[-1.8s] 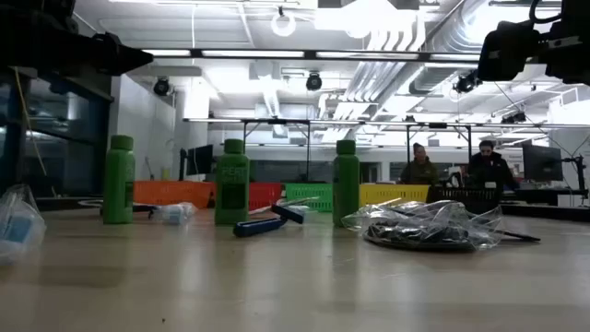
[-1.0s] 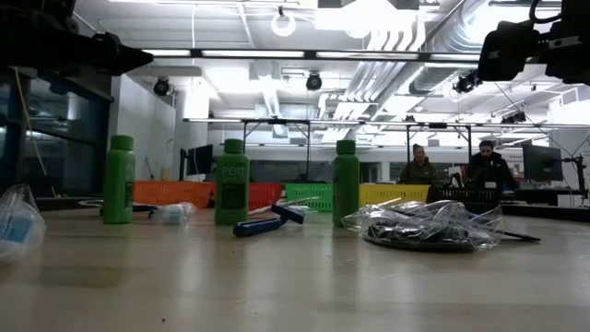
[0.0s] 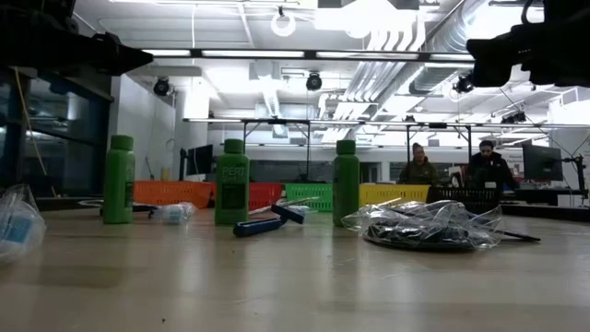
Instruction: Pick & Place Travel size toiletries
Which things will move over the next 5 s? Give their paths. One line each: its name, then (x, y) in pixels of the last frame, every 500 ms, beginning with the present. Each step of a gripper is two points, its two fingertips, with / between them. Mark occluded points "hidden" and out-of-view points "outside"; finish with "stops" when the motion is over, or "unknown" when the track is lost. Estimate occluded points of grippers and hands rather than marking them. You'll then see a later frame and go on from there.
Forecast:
robot's right gripper: (506, 39)/(466, 50) (504, 40)/(465, 52) (486, 15)/(455, 44) (453, 36)/(443, 76) (447, 12)/(442, 53) (444, 32)/(452, 68) (447, 106)/(477, 125) (453, 154)/(486, 155) (455, 188)/(489, 184) (453, 210)/(489, 208) (453, 224)/(476, 223)

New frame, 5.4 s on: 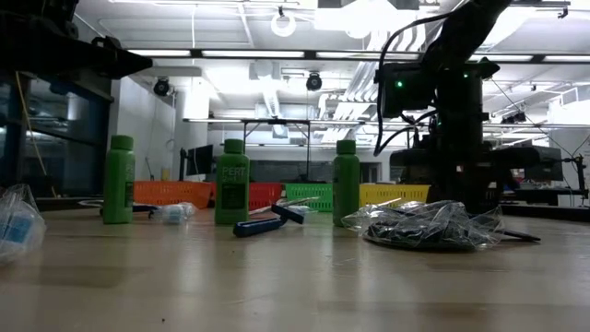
dark disposable razor: (465, 220) (464, 185) (453, 138) (452, 150) (450, 172) (449, 190) hidden hidden hidden hidden hidden
robot's right gripper: (462, 224)/(467, 224) (459, 172)/(462, 172) (444, 136)/(447, 137) (447, 155)/(448, 153) (457, 165)/(458, 163) (457, 168)/(459, 162) (425, 146)/(432, 143) (401, 151)/(410, 157) (408, 172)/(426, 184) (406, 199)/(429, 214) (399, 203)/(420, 218)

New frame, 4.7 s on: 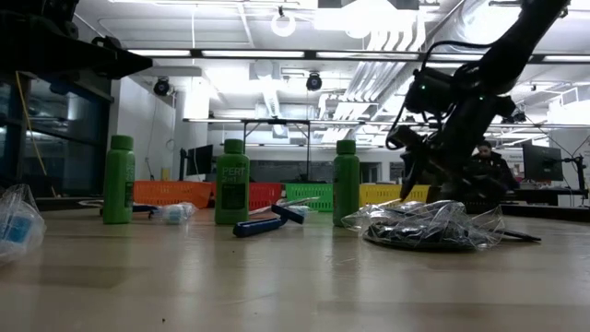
wrapped white toothbrush: (380, 208) (380, 208) (381, 209) (370, 203) (358, 183) (359, 147) (376, 143) (388, 162) hidden hidden hidden
robot's right gripper: (400, 204)/(423, 219) (402, 205)/(418, 217) (406, 207)/(413, 213) (399, 202)/(402, 204) (378, 174)/(379, 175) (381, 122)/(382, 123) (403, 127)/(404, 128) (399, 150)/(400, 151) (391, 158)/(397, 163) (382, 135)/(392, 147) (370, 104)/(374, 121)

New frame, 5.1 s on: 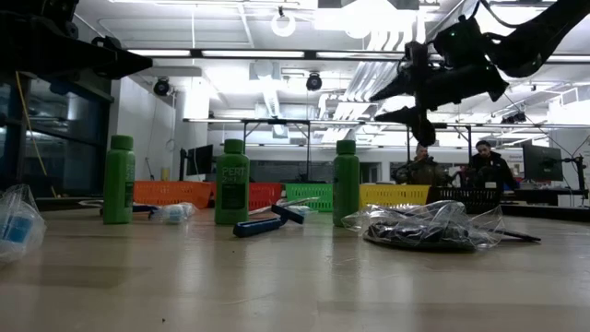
robot's right gripper: (369, 99)/(372, 116) (361, 72)/(364, 93) (393, 83)/(396, 110) (481, 135)/(466, 159) (474, 157)/(454, 183) (475, 198)/(453, 218) (482, 211)/(456, 227) (485, 216)/(458, 231) (481, 223)/(454, 233) (490, 220)/(462, 233) (485, 224)/(458, 241)

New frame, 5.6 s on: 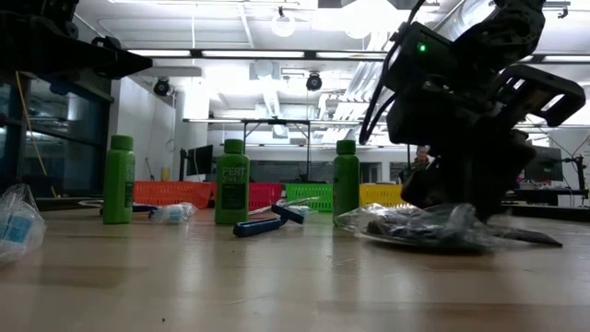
black comb: (483, 230) (471, 179) (459, 128) (404, 110) (374, 105) (380, 135) (386, 168) (385, 171) hidden hidden hidden
robot's right gripper: (479, 235)/(469, 242) (464, 211)/(463, 212) (459, 122)/(459, 123) (388, 98)/(388, 99) (375, 101)/(375, 101) (383, 138)/(384, 138) (386, 167)/(387, 167) (387, 170)/(388, 169) (386, 169)/(388, 166) (373, 142)/(377, 143) (379, 104)/(382, 108)

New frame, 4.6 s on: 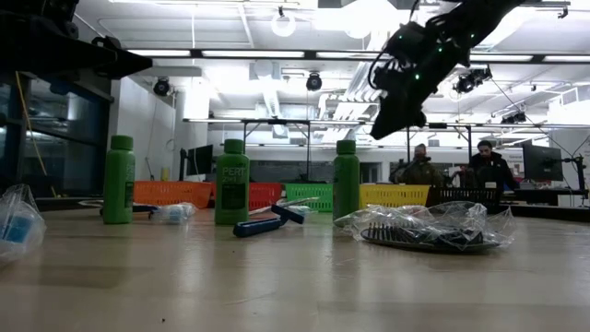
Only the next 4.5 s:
robot's left gripper: (153, 65)/(118, 60) (153, 65)/(118, 60) (153, 65)/(118, 60) (157, 68)/(130, 65) (156, 71)/(131, 69) (156, 70)/(130, 66) (151, 92)/(139, 41) (139, 117)/(142, 59) (126, 149)/(151, 98) (108, 159)/(155, 118)
robot's right gripper: (371, 134)/(374, 137) (382, 98)/(385, 101) (406, 79)/(408, 86) (441, 73)/(441, 80) (452, 74)/(451, 80) stops

